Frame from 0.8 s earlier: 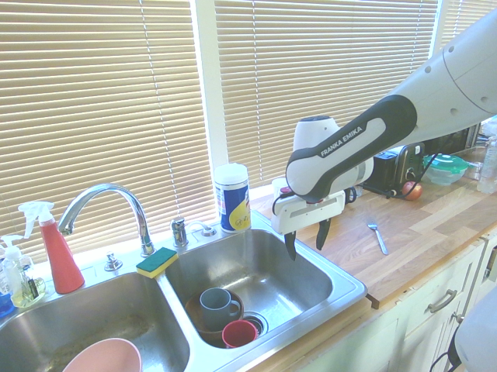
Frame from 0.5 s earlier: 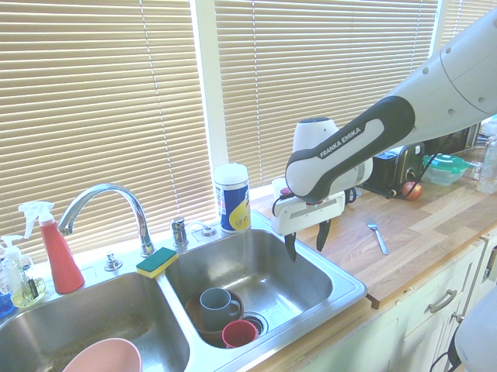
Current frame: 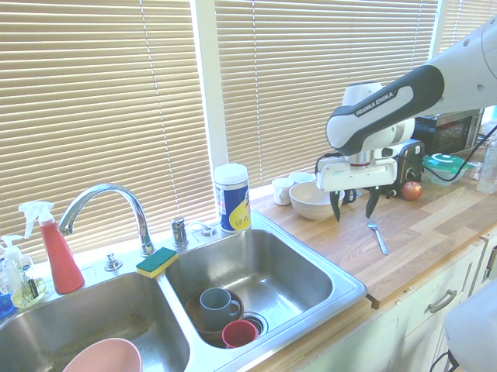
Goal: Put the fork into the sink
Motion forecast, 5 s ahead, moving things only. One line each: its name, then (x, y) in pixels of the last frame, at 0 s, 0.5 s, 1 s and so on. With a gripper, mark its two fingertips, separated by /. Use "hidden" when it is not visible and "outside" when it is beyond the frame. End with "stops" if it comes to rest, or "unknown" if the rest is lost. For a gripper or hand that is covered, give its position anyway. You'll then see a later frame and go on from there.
silver fork: (377, 237) (377, 237) (377, 237) (377, 237) (377, 237) (378, 237) (350, 205) (298, 225) (269, 263) (267, 292) (268, 307)
white gripper with black fingers: (339, 222)/(367, 218) (355, 227)/(383, 225) (363, 230)/(390, 229) (368, 232)/(387, 231) (373, 235)/(382, 235) (376, 236)/(379, 236) (346, 204)/(349, 203) (294, 224)/(298, 223) (266, 263)/(269, 262) (264, 293)/(267, 291) (266, 308)/(269, 307)

